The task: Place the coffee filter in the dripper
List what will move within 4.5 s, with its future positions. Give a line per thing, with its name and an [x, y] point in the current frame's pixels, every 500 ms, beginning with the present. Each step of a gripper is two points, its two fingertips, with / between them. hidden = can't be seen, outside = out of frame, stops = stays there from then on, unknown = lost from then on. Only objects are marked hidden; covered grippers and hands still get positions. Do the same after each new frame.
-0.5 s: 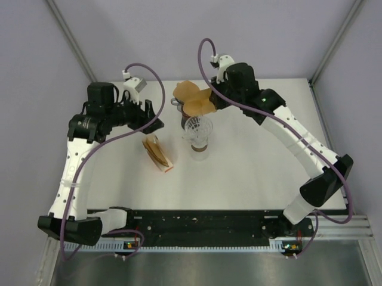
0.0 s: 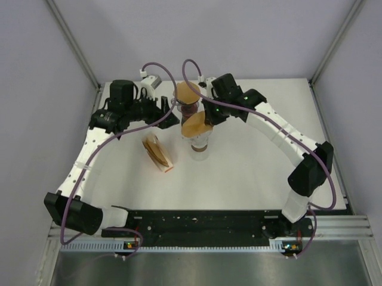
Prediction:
robot's left gripper: [167, 116]/[179, 121] [175, 117]/[186, 122] [172, 116]/[185, 119] [173, 126]/[185, 124] [176, 129]/[186, 125] [181, 127]/[185, 126] [183, 127]/[186, 127] [180, 127]/[186, 127] [172, 119]/[185, 119] [110, 120]/[129, 115]
robot's right gripper: [206, 123]/[206, 123] [200, 122]/[209, 117] [203, 109]/[206, 106] [198, 128]/[198, 128] [196, 137]/[196, 136] [196, 137]/[196, 136] [194, 126]/[196, 125] [214, 104]/[220, 101] [238, 107]/[256, 102] [270, 122]/[292, 127]

